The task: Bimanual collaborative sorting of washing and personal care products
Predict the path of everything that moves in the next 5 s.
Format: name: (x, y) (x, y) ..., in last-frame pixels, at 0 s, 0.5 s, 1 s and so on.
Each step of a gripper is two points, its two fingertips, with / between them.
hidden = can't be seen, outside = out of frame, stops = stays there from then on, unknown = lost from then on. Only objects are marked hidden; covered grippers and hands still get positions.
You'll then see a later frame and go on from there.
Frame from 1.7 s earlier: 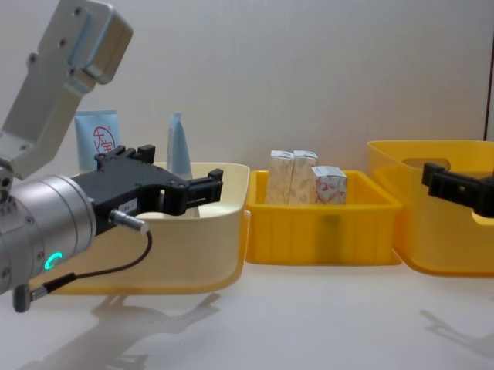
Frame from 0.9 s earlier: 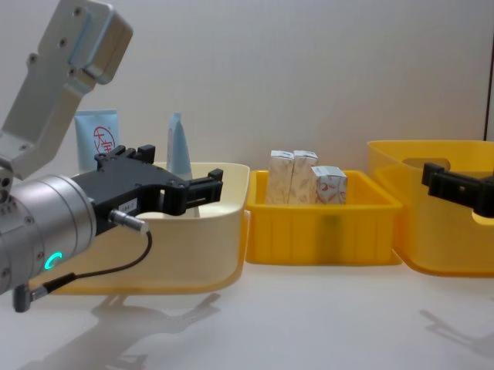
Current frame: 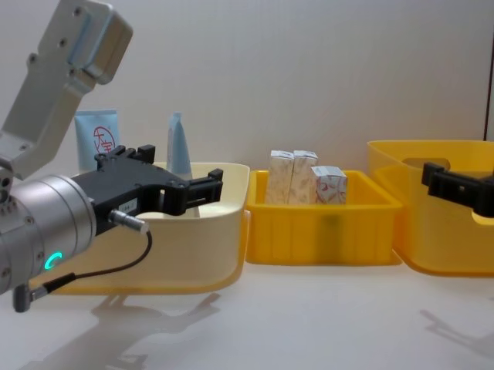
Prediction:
right gripper: (427, 174)/(492, 173) (388, 165)/(452, 163) (349, 156)/(412, 153) (323, 151)/(385, 148) (315, 154)/(378, 151) (307, 156)/(372, 154) (297, 162)/(362, 160) (288, 169)/(352, 167) (286, 174)/(341, 171) (293, 176)/(329, 172) (294, 176)/(327, 173)

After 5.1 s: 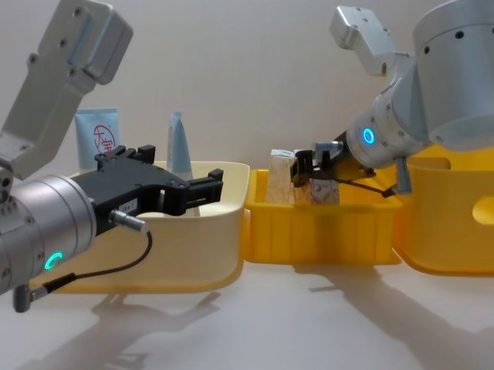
red-patterned tissue pack: (318, 210) (318, 191) (324, 129) (363, 56) (442, 49) (438, 80) (453, 86) (458, 90) (461, 93) hidden hidden
right gripper: (294, 176)/(326, 173) (295, 156)/(327, 154) (304, 95)/(336, 93) (344, 18)/(376, 18) (424, 12)/(455, 12) (420, 49)/(451, 49) (431, 54)/(462, 54) (437, 57)/(467, 57) (440, 59)/(471, 59) (431, 60)/(483, 59) (426, 60)/(489, 59)

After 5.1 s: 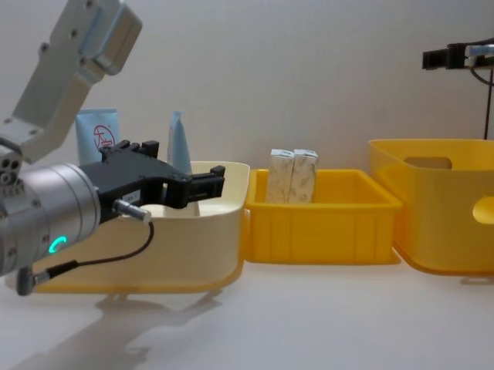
left gripper: (152, 151)/(219, 180) (154, 146)/(217, 174) (149, 149)/(209, 173) (148, 160)/(205, 183) (154, 169)/(207, 191) (158, 172)/(200, 190) (164, 175)/(195, 187) stops

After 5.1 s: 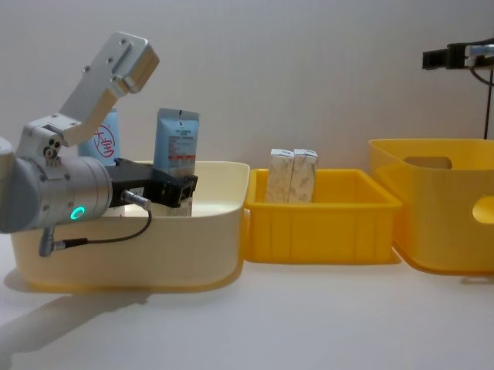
blue and white tube: (174, 187) (175, 184) (183, 161) (191, 139) (200, 117) (207, 92) (214, 62) (218, 39) (219, 35) (218, 38) (216, 41)
left gripper: (167, 176)/(193, 186) (169, 174)/(195, 184) (177, 152)/(203, 161) (184, 131)/(210, 139) (195, 110)/(220, 117) (202, 86)/(227, 91) (209, 55)/(235, 60) (214, 32)/(239, 37) (215, 29)/(241, 33) (214, 31)/(239, 36) (212, 34)/(238, 39)
right gripper: (425, 60)/(489, 59) (425, 60)/(489, 59) (424, 60)/(488, 59) (423, 59)/(487, 59) (402, 61)/(459, 57) (371, 66)/(418, 59) (339, 76)/(377, 66) (293, 100)/(330, 88) (252, 114)/(292, 101) (233, 113)/(274, 100) (215, 111)/(256, 98)

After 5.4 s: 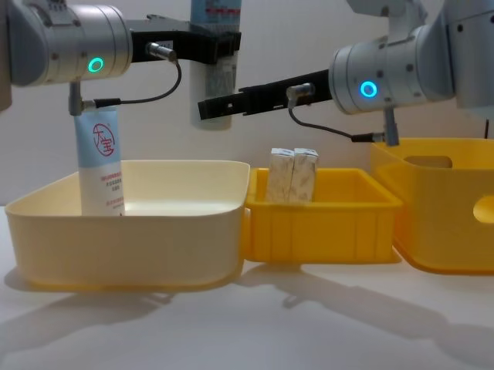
blue and white tube: (215, 43) (217, 45) (218, 47) (219, 50) (220, 52) (218, 52) (219, 52) (219, 52) (278, 33) (336, 13) (407, 7)
left gripper: (211, 36)/(236, 42) (213, 38)/(239, 44) (216, 40)/(241, 45) (218, 42)/(243, 48) (218, 44)/(243, 50) (217, 45)/(242, 51) (213, 43)/(248, 53) (210, 41)/(254, 55) (208, 39)/(256, 57) stops
right gripper: (201, 110)/(242, 97) (188, 116)/(228, 103) (178, 122)/(216, 108) (173, 123)/(208, 110) (176, 120)/(201, 113) (178, 119)/(197, 113) (179, 119)/(197, 113) (179, 119)/(198, 113) (238, 99)/(257, 92) (297, 79)/(315, 72) (370, 65)/(388, 59)

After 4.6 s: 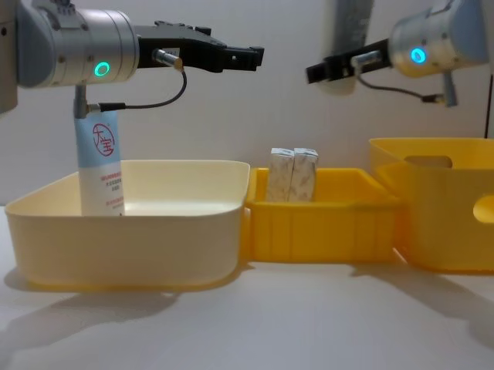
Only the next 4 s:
blue and white tube: (348, 9) (422, 6) (468, 17) (484, 96) (492, 161) hidden hidden hidden hidden
right gripper: (309, 75)/(327, 68) (385, 62)/(403, 56) (435, 77)/(452, 70) (458, 101)/(475, 94) (469, 110)/(491, 103) (472, 112)/(492, 105) stops

